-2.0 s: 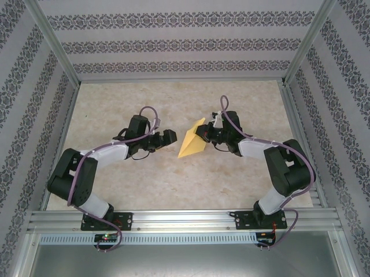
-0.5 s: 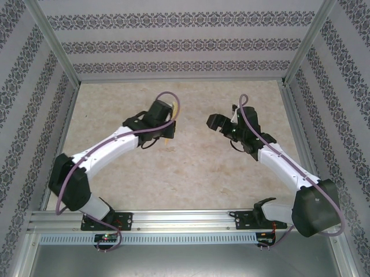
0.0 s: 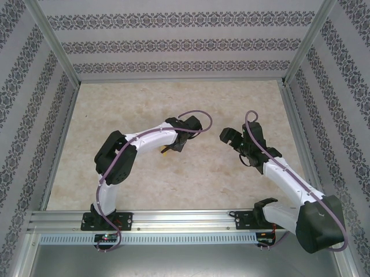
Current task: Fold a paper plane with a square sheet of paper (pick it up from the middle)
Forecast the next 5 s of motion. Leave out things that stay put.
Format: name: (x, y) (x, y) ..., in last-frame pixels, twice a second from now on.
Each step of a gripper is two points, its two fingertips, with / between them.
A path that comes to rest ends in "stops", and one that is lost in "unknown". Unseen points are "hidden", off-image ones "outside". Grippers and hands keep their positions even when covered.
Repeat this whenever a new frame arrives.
yellow paper sheet: (171, 138) (171, 140) (171, 140) (174, 142) (178, 143) (183, 143) (188, 144) stops
robot's left gripper: (165, 141)/(170, 143) (151, 135)/(170, 134) (123, 145)/(141, 137) (122, 145)/(139, 136) (124, 145)/(141, 136) (137, 144)/(152, 136) (153, 146)/(166, 140) (169, 151)/(178, 145) (176, 150)/(183, 146) (178, 149)/(186, 144) (179, 149)/(184, 146)
robot's right gripper: (223, 134)/(238, 143) (198, 139)/(212, 144) (157, 144)/(168, 145) (156, 152)/(165, 152) (174, 158)/(183, 156) (182, 146)/(192, 146) (184, 145)/(194, 148) (188, 146)/(195, 150) stops

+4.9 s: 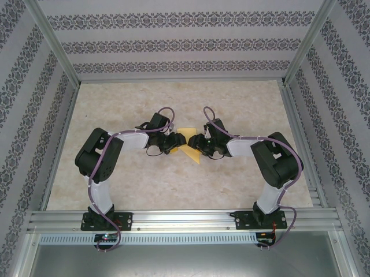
yellow paper sheet: (189, 144) (189, 144) (185, 139) (169, 136) (164, 140) (164, 142) (164, 141) (164, 142) (163, 143) stops
robot's left gripper: (178, 149)/(185, 145) (182, 148)/(184, 147) (178, 145)/(178, 145) (165, 143)/(165, 142) (163, 143)/(163, 143) (163, 147)/(163, 147) (163, 146)/(163, 146) (163, 147)/(163, 146) (149, 140)/(154, 135) (146, 137)/(154, 130) (152, 146)/(158, 141)
robot's right gripper: (189, 145)/(195, 149) (190, 146)/(195, 149) (188, 147)/(196, 146) (182, 149)/(191, 144) (179, 146)/(188, 141) (168, 157)/(174, 150) (166, 156)/(170, 150) (165, 151)/(168, 148) (166, 150)/(167, 149) stops

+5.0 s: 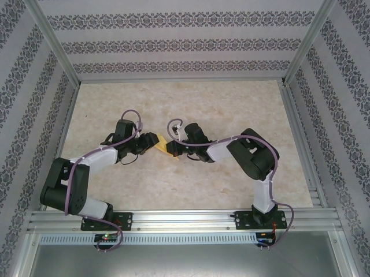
robot's left gripper: (153, 146)/(159, 141) (154, 145)/(159, 142) (161, 146)/(162, 145) (162, 145)/(163, 144) (162, 145)/(163, 145) (163, 146)/(163, 146) (163, 145)/(164, 144) (170, 146)/(171, 145) (168, 148)/(168, 148) stops
robot's right gripper: (165, 148)/(165, 148) (167, 151)/(167, 151) (167, 151)/(167, 151) (166, 151)/(167, 151) (166, 151)/(167, 151) (169, 153)/(171, 153) (171, 156)/(172, 156) (172, 156)/(173, 156) (172, 155)/(173, 156) (173, 155)/(175, 155) (176, 158)/(177, 158)

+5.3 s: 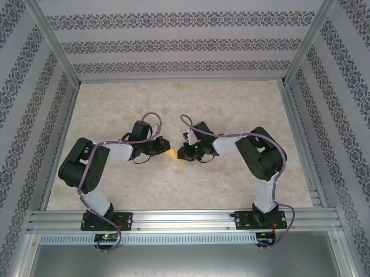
robot's left gripper: (170, 148)/(171, 147) (173, 152)/(173, 152) (172, 152)/(172, 152) (172, 152)/(172, 152) (172, 152)/(172, 151) (174, 151)/(175, 150) stops

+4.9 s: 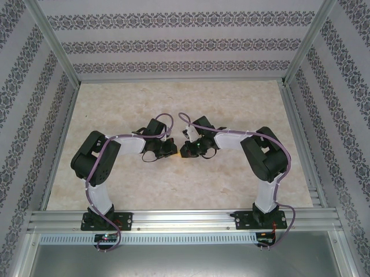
robot's left gripper: (176, 153)/(176, 153) (176, 153)/(176, 153) (176, 153)/(176, 153) (171, 149)/(172, 148) (165, 147)/(166, 147) (158, 144)/(160, 144) (145, 139)/(147, 138) (160, 140)/(162, 140) (178, 152)/(178, 152) (170, 147)/(170, 147) (147, 138)/(148, 138)

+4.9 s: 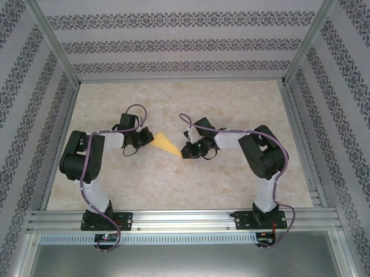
yellow paper sheet: (166, 144) (166, 144) (166, 144) (166, 144) (168, 144) (171, 142) (175, 140) (191, 137) (195, 141) (190, 144) (188, 144)
robot's left gripper: (152, 139)/(152, 139) (137, 130)/(141, 129) (152, 135)/(169, 134) (158, 140)/(172, 142) (156, 149)/(167, 149) (162, 150)/(169, 148) (167, 143)/(167, 143) (189, 131)/(189, 131) (187, 139)/(187, 139) (177, 146)/(177, 146) (177, 145)/(177, 145)
robot's right gripper: (183, 158)/(183, 158) (181, 149)/(189, 149) (201, 137)/(217, 137) (207, 135)/(224, 137) (207, 136)/(223, 137) (207, 137)/(223, 138) (210, 135)/(226, 137) (215, 129)/(229, 134) (201, 141)/(209, 143) (189, 143)/(196, 144) (184, 147)/(191, 147)

